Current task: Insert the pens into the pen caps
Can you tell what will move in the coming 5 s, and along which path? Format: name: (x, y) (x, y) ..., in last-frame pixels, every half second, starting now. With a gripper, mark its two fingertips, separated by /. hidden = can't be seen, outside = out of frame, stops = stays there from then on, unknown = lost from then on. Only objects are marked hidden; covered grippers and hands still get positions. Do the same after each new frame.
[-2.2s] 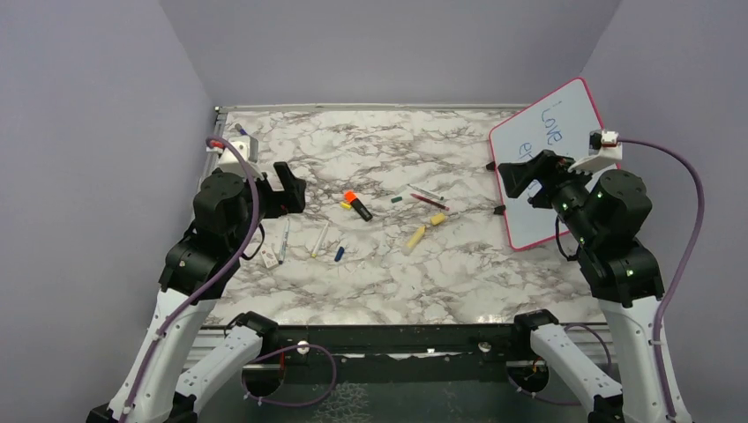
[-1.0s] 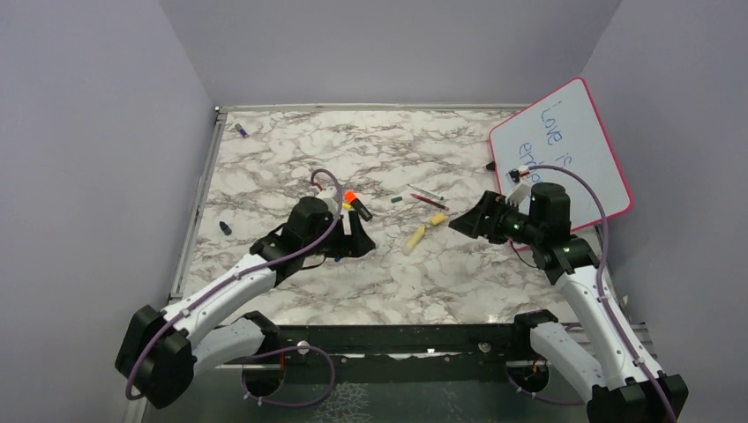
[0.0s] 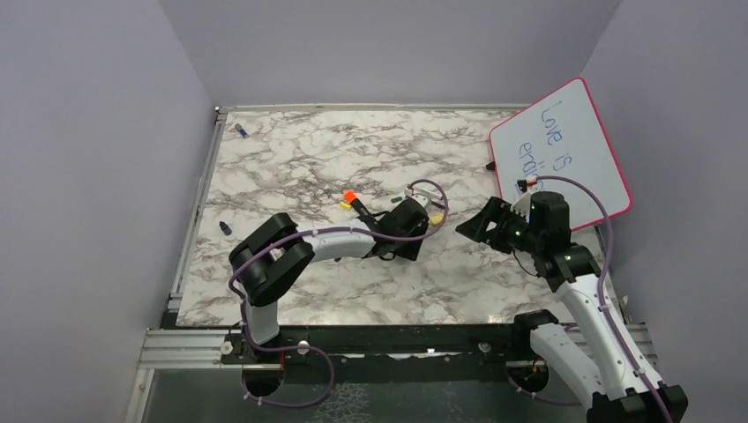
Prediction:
yellow highlighter: hidden hidden hidden (430, 235) (433, 233) (435, 232) (432, 230) (435, 232) (431, 231) (396, 216) (354, 196)
robot's left gripper: (404, 247)/(417, 252) (407, 244)/(411, 246) (405, 243)/(410, 245) (426, 242)/(431, 244) (434, 243)/(438, 246) (430, 242)/(443, 249) (438, 238)/(447, 248) (448, 245)/(451, 249) (450, 245)/(451, 246) (394, 222)/(395, 222) (358, 200)/(361, 200)
robot's right gripper: (459, 227)/(478, 235) (459, 228)/(479, 236) (456, 231)/(474, 239) (444, 224)/(459, 232) (444, 222)/(453, 229) (444, 227)/(445, 227) (444, 226)/(444, 226) (446, 221)/(446, 220) (447, 224)/(447, 223) (442, 218)/(447, 216) (434, 214)/(454, 219)

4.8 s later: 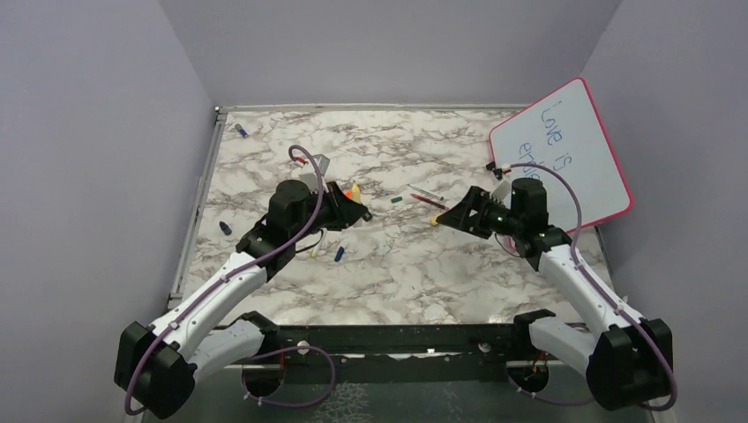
yellow highlighter: (355, 197) (353, 193) (358, 202) (360, 210) (361, 209) (361, 209) (363, 210) (363, 210) (362, 210) (360, 209) (378, 223)
yellow highlighter cap: (437, 219) (437, 219) (438, 219) (440, 223) (441, 233) (442, 233) (438, 244) (438, 247) (438, 248) (429, 234) (423, 206)
robot's left gripper: (365, 208)/(367, 208) (358, 204)/(360, 205) (363, 214)/(365, 214) (367, 222)/(369, 222) (368, 221)/(370, 222) (368, 221)/(370, 222) (371, 222)/(373, 223) (371, 222)/(373, 223) (367, 222)/(369, 222) (365, 219)/(367, 220) (382, 236)/(384, 237)
robot's right gripper: (438, 218)/(454, 224) (435, 207)/(455, 210) (432, 208)/(450, 209) (442, 217)/(456, 218) (442, 223)/(462, 223) (441, 226)/(458, 226) (445, 235)/(463, 235) (422, 240)/(444, 239) (430, 243)/(446, 243) (426, 226)/(433, 227) (422, 199)/(429, 202)

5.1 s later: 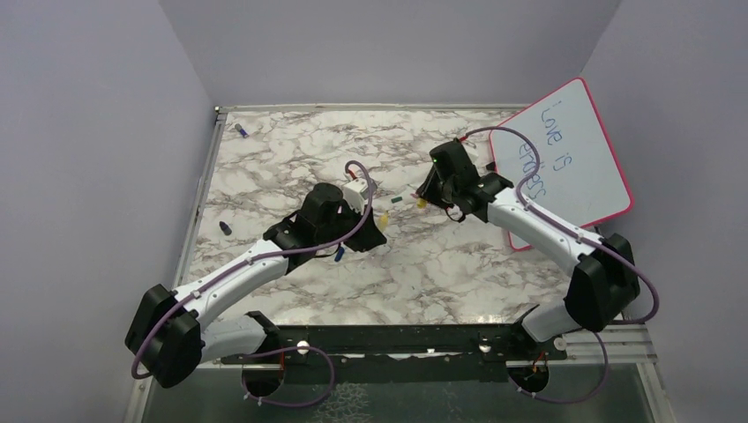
yellow highlighter: (381, 226) (395, 231) (408, 229) (411, 223) (416, 213) (415, 220) (414, 220) (415, 219) (415, 215) (412, 211) (408, 210)
robot's left gripper: (384, 238)/(386, 239) (400, 246)/(402, 247) (413, 241)/(414, 242) (416, 237)/(417, 237) (421, 225)/(422, 225) (419, 234)/(421, 234) (419, 234)/(420, 235) (419, 233)/(421, 234) (420, 231)/(422, 231) (417, 223)/(419, 223) (415, 220)/(417, 221)
robot's right gripper: (420, 191)/(427, 194) (412, 186)/(418, 190) (419, 177)/(425, 180) (415, 186)/(422, 188) (413, 188)/(419, 190) (416, 184)/(423, 187) (416, 183)/(423, 186) (416, 186)/(423, 188) (414, 189)/(420, 192) (410, 192)/(416, 193) (400, 183)/(422, 188)

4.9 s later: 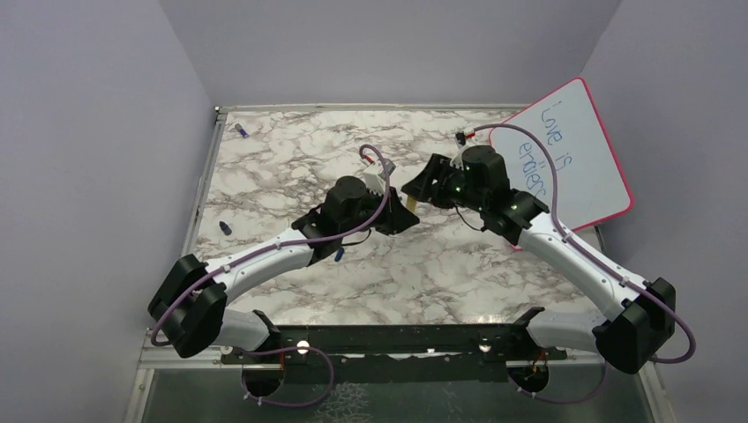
yellow highlighter: (409, 208) (406, 216) (408, 222) (409, 233) (413, 236) (412, 234) (411, 234) (414, 234) (417, 231) (411, 228) (403, 220)
yellow highlighter cap: (413, 196) (411, 198) (414, 205) (417, 216) (421, 218) (420, 217) (418, 219) (422, 219) (425, 217) (419, 215) (410, 205)
robot's left gripper: (417, 219)/(419, 219) (413, 230)/(414, 232) (413, 238)/(414, 240) (413, 245)/(414, 246) (418, 247)/(419, 249) (417, 246)/(418, 248) (419, 243)/(419, 244) (419, 243)/(420, 245) (429, 235)/(430, 237) (422, 233)/(423, 235) (408, 234)/(409, 235)
robot's right gripper: (403, 187)/(420, 191) (398, 178)/(419, 180) (394, 187)/(406, 185) (400, 202)/(401, 201) (402, 201)/(403, 201) (400, 197)/(405, 194) (398, 205)/(401, 202) (400, 210)/(400, 208) (409, 203)/(408, 199) (407, 202)/(407, 199) (399, 189)/(408, 190)

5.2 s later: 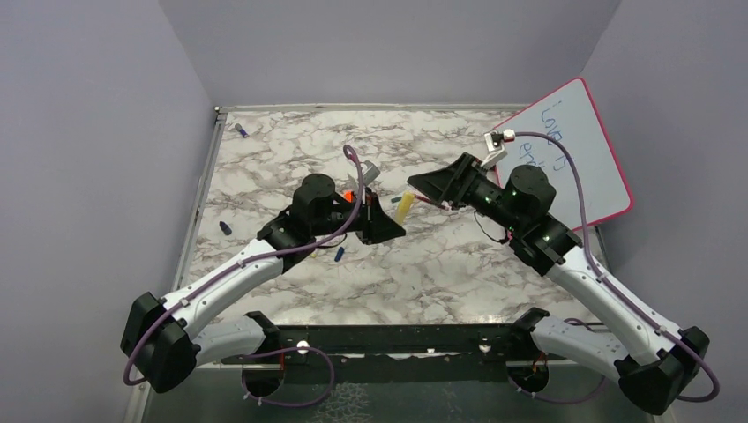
yellow highlighter: (400, 215) hidden hidden hidden (317, 192) stops
yellow highlighter cap: (407, 199) hidden hidden hidden hidden hidden hidden hidden hidden (310, 180) (310, 180)
robot's left gripper: (403, 228)/(405, 229) (342, 193)/(344, 192) (323, 187)/(325, 186) (316, 192)/(322, 190) (303, 191)/(320, 184) (299, 194)/(325, 183) (291, 189)/(317, 176) (291, 188)/(317, 175) (289, 188)/(316, 175) (317, 230)/(330, 226) (315, 237)/(328, 235)
robot's right gripper: (410, 178)/(422, 181) (426, 196)/(443, 201) (423, 212)/(442, 218) (420, 215)/(437, 218) (411, 217)/(430, 218) (369, 214)/(389, 210) (358, 217)/(373, 210) (364, 218)/(372, 214) (358, 208)/(374, 202) (346, 209)/(360, 204) (347, 214)/(360, 211)

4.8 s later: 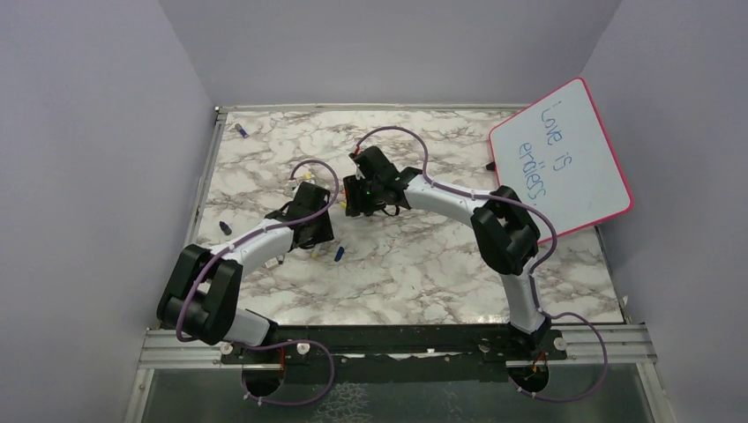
thin white pen with yellow end: (319, 240) (319, 240) (319, 240) (331, 213) (363, 220) (368, 217) (351, 212) hidden hidden hidden hidden
robot's left gripper: (316, 238)/(330, 235) (318, 240)/(324, 239) (322, 240)/(322, 240) (336, 215)/(336, 215) (368, 213)/(368, 213) (371, 215)/(371, 216) (371, 218)/(372, 218) (324, 210)/(325, 210) (287, 209)/(287, 209) stops
robot's right gripper: (347, 214)/(361, 210) (349, 213)/(362, 210) (354, 203)/(367, 202) (359, 210)/(372, 208) (360, 205)/(373, 202) (364, 201)/(366, 201) (357, 204)/(359, 204) (348, 209)/(362, 207) (336, 200)/(349, 197) (332, 201)/(344, 198) (332, 216)/(342, 210)

